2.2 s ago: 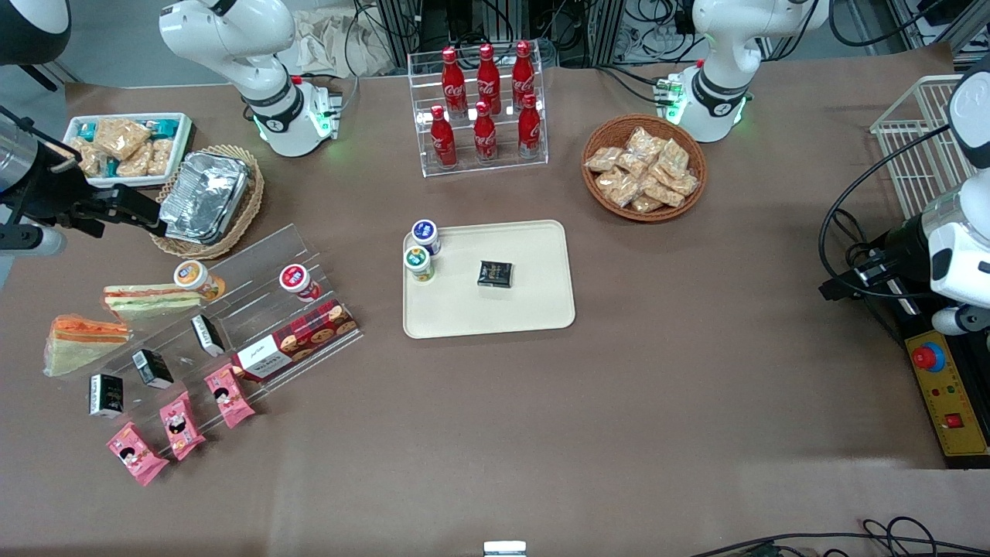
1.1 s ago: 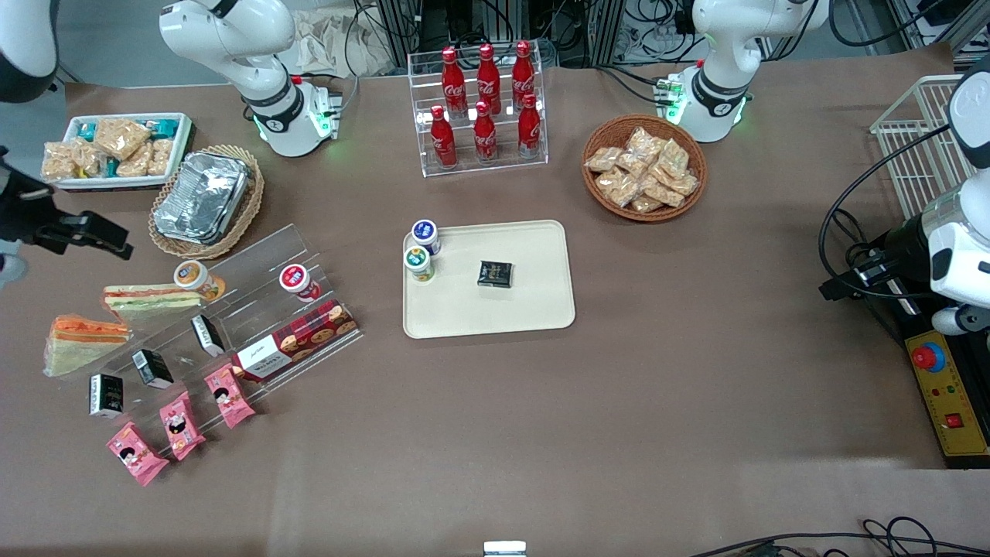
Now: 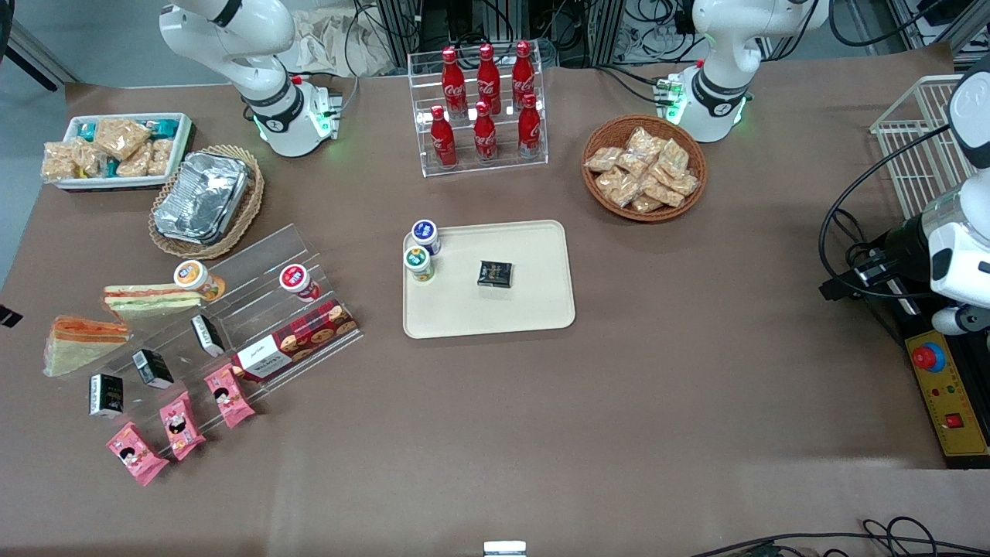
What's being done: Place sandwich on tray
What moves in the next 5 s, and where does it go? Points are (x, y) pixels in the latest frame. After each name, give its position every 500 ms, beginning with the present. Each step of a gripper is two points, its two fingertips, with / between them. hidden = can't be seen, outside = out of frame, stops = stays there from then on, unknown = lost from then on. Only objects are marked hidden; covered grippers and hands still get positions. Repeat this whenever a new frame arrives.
wrapped triangular sandwich: (82, 342) (82, 342) (82, 342) (82, 342) (82, 342) (82, 342) (81, 345) (55, 348) (100, 344) (200, 335) (302, 326)
gripper: outside/(16, 321) outside outside (36, 323)/(38, 365) (60, 325)/(60, 366) (71, 326)/(72, 365) (75, 340)/(76, 356) (50, 346)/(51, 360) (18, 340)/(19, 351) (121, 345)/(122, 357) (293, 326)/(293, 339)

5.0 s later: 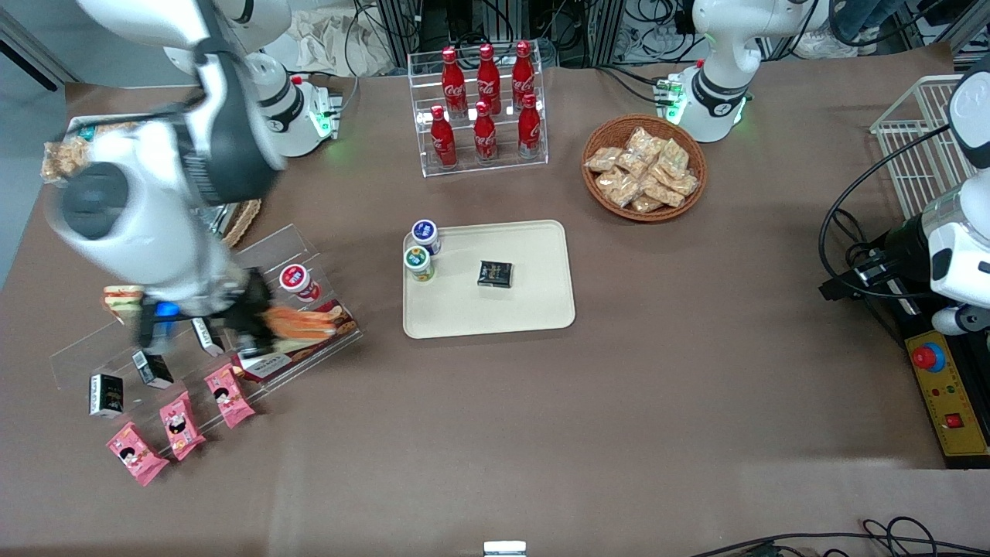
wrapped triangular sandwich: (294, 326) (417, 316) (466, 305) (483, 300) stops
gripper: (284, 327)/(284, 340) (419, 311)/(420, 322) (479, 296)/(480, 305) (488, 293)/(490, 302) (488, 297)/(489, 305) (483, 289)/(487, 318) (485, 286)/(489, 321) (456, 281)/(461, 322) (352, 261)/(372, 306) (250, 272)/(284, 311) (170, 285)/(221, 308)

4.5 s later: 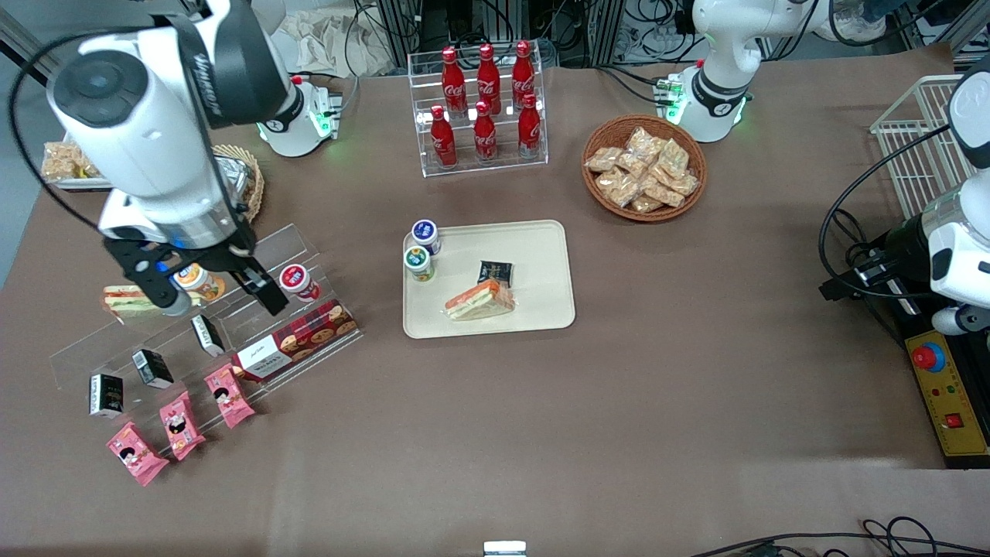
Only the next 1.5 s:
gripper: (242, 273)/(278, 310) (165, 286)/(216, 309) (93, 294)/(149, 307) (46, 298)/(106, 303)

